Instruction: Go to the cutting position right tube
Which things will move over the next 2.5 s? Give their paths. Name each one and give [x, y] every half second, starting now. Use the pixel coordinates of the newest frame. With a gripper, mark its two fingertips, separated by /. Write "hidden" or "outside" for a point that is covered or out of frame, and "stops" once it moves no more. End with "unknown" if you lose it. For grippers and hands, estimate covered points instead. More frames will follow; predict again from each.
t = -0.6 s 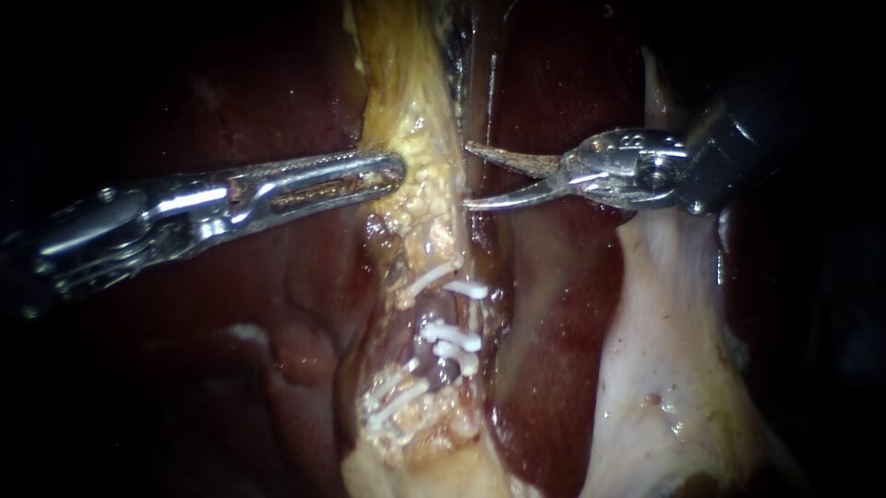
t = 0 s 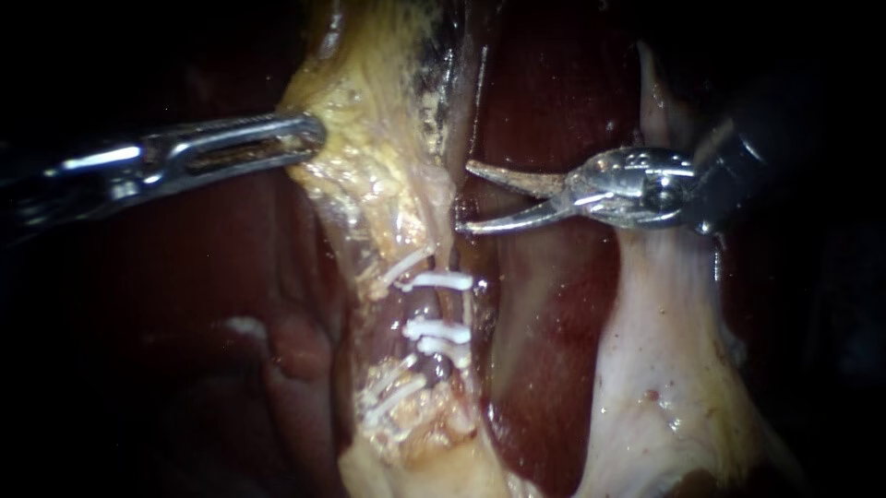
yellowish gallbladder: [379, 125] [365, 122] [362, 123] stops
left gripper: [323, 127]/[321, 141] [286, 113]/[282, 130] [275, 115]/[271, 132] stops
right gripper: [467, 165]/[455, 227] [447, 279]/[441, 332] [444, 303]/[441, 352] [428, 300]/[420, 345] [407, 297]/[394, 338] [386, 293]/[367, 331]

